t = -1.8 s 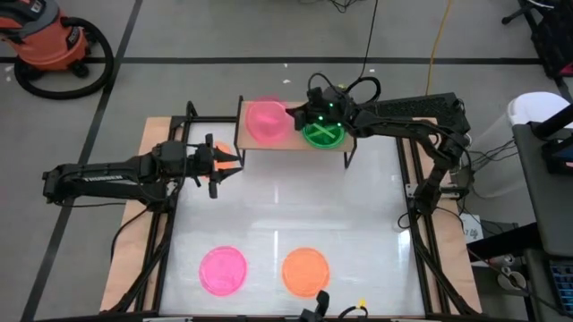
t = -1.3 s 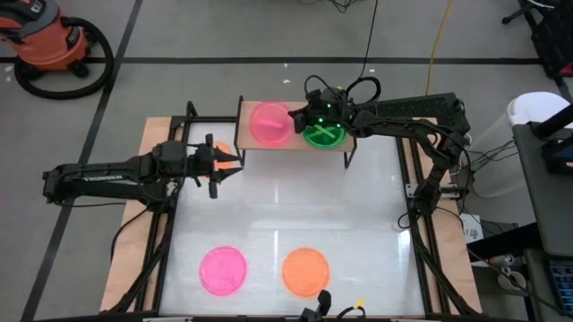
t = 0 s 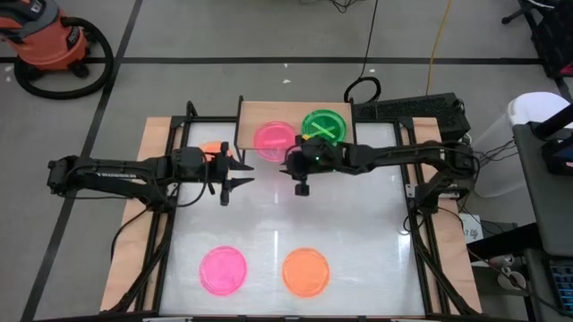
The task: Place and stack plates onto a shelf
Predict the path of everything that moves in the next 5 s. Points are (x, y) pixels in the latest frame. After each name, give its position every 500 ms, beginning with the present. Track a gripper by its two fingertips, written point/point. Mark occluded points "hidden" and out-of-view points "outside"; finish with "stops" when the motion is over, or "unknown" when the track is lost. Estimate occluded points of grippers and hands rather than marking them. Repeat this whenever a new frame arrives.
pink plate: (275, 141) (274, 131) (271, 127) stops
pink plate: (222, 271) (222, 271) (222, 271) (222, 271) (222, 271) (222, 271) (222, 271) (221, 270) (241, 239) (269, 183) (278, 123)
robot's left gripper: (254, 169)/(254, 179) (254, 169)/(254, 179) (254, 169)/(254, 179) (250, 187)/(250, 196) (250, 218)/(248, 227) (226, 233)/(224, 242) (226, 240)/(223, 249) (227, 245)/(226, 250) (236, 237)/(236, 237) (266, 155)/(266, 155) (263, 108)/(263, 108)
robot's right gripper: (280, 169)/(280, 165) (283, 154)/(283, 152) (280, 142)/(281, 140) (287, 181)/(287, 178) (292, 211)/(292, 208) (305, 216)/(305, 213) (311, 212)/(311, 209) stops

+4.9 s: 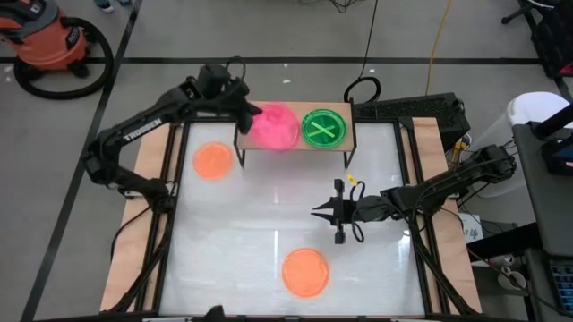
pink plate: (276, 128) (283, 115) (277, 115) (271, 120) (271, 125) stops
robot's left gripper: (261, 113)/(261, 113) (270, 103)/(270, 103) (260, 103)/(260, 103) (253, 102)/(255, 104) (248, 93)/(251, 97) (247, 128)/(249, 133) (246, 150)/(247, 156) (248, 154)/(249, 160) stops
robot's right gripper: (311, 212)/(311, 209) (313, 212)/(313, 209) (312, 211)/(312, 208) (312, 211)/(312, 208) (311, 216)/(311, 213) (309, 221)/(309, 218) (303, 229)/(303, 224) (301, 241)/(301, 232) (304, 250)/(303, 243) (304, 258)/(303, 250) (308, 256)/(307, 249)

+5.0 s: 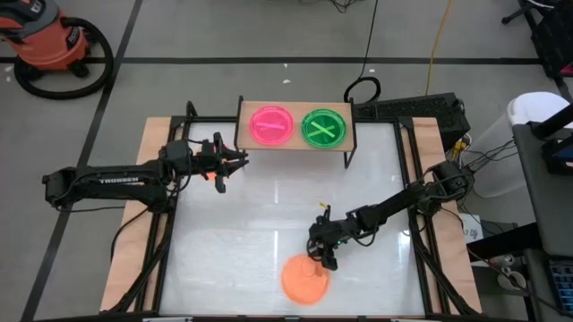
orange plate: (304, 279) (310, 277) (308, 255) (293, 204) (279, 153) (270, 124) stops
orange plate: (213, 160) (213, 160) (213, 160) (213, 160) (213, 160) (213, 160) (213, 160) (213, 159) (212, 157) (211, 155) (220, 142)
robot's left gripper: (248, 155)/(249, 161) (248, 155)/(249, 161) (248, 156)/(249, 162) (248, 154)/(248, 160) (248, 156)/(249, 162) (248, 156)/(249, 162) (238, 156)/(240, 161) (227, 168)/(229, 173) (221, 169)/(224, 173) (217, 172)/(217, 172) (218, 155)/(218, 155)
robot's right gripper: (308, 256)/(307, 249) (310, 255)/(309, 253) (302, 237)/(302, 237) (303, 129)/(303, 129) (282, 105)/(282, 105) (282, 105)/(285, 103) (286, 120)/(290, 110) (317, 139)/(320, 126) (329, 135)/(334, 123) stops

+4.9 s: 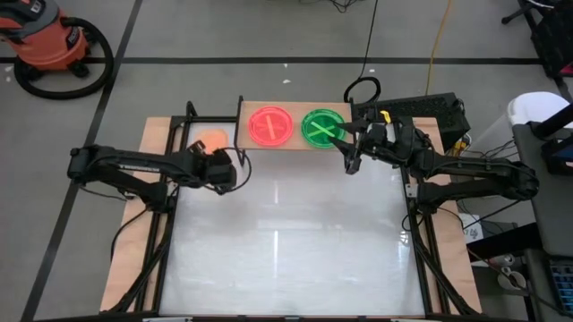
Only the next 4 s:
orange plate: (212, 148) (253, 120) (268, 125) stops
robot's left gripper: (218, 163)/(218, 163) (250, 140)/(250, 140) (260, 139)/(260, 143) (273, 138)/(273, 150) (241, 141)/(242, 146) (210, 157)/(210, 157) (216, 168)/(216, 169) (221, 186)/(221, 186) (225, 188)/(225, 189)
robot's right gripper: (329, 136)/(333, 124) (328, 136)/(332, 124) (328, 137)/(332, 125) (327, 138)/(331, 126) (335, 153)/(338, 141) (357, 163)/(357, 162) (359, 167)/(359, 167) (361, 173)/(361, 173) (359, 176)/(359, 176)

